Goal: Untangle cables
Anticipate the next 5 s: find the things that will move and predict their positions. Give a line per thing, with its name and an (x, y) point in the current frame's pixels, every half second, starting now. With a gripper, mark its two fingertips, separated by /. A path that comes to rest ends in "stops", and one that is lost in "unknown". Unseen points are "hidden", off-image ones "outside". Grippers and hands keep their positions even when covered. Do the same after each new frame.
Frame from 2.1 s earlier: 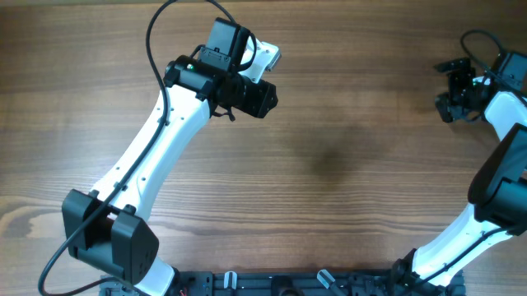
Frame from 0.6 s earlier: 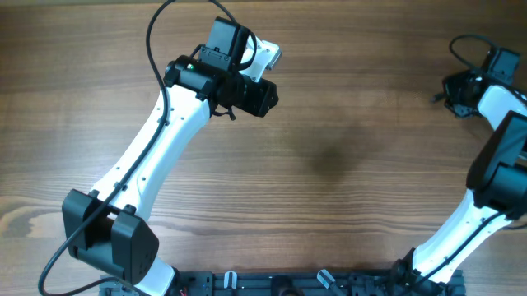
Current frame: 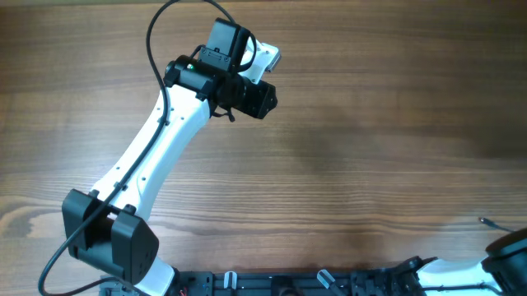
black cable: (504, 225) (512, 189) (512, 189) (512, 189) (515, 184) (517, 178) stops
robot's left gripper: (261, 97)/(275, 104) (266, 101)/(281, 108) (267, 109)/(281, 116) (267, 109)/(281, 116) (267, 109)/(281, 116) (266, 107)/(280, 114) (272, 94)/(280, 98) (250, 65)/(260, 69) (173, 116)/(186, 120) (115, 177)/(128, 179) (103, 196)/(117, 197)
robot's right gripper: outside outside/(524, 197) (489, 218)/(481, 249) (486, 224)/(474, 253) outside/(511, 211) outside outside (522, 65)/outside (373, 231)/(415, 168) outside/(363, 256) (376, 233)/(431, 200)

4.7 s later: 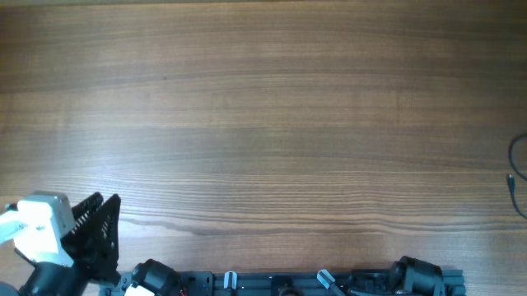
robot's left gripper: (105, 192)/(119, 193) (102, 195)/(116, 196) (99, 196)/(114, 197) (99, 196)/(114, 197) (99, 197)/(115, 198) (99, 197)/(114, 198) (96, 196)/(110, 197) (62, 223)/(76, 221) (50, 260)/(85, 256) (133, 187)/(170, 186) (169, 154)/(209, 163)
robot's right gripper: outside/(356, 289) (408, 178)/(466, 166) (404, 144)/(443, 143) (380, 157)/(418, 152) (371, 162)/(410, 152) (371, 162)/(409, 152) (347, 175)/(384, 153) (338, 182)/(371, 156) stops

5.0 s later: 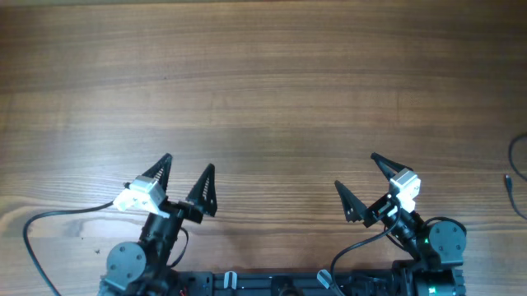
robot's left gripper: (169, 154)/(209, 163) (140, 149)/(183, 149) (141, 158)/(183, 157) stops
robot's right gripper: (338, 182)/(372, 156) (338, 182)/(372, 156) (338, 182)/(372, 156) (338, 182)/(372, 156) (344, 175)/(383, 151) (360, 163)/(404, 147) (359, 164)/(402, 148) (359, 164)/(402, 148) (364, 161)/(410, 146) stops

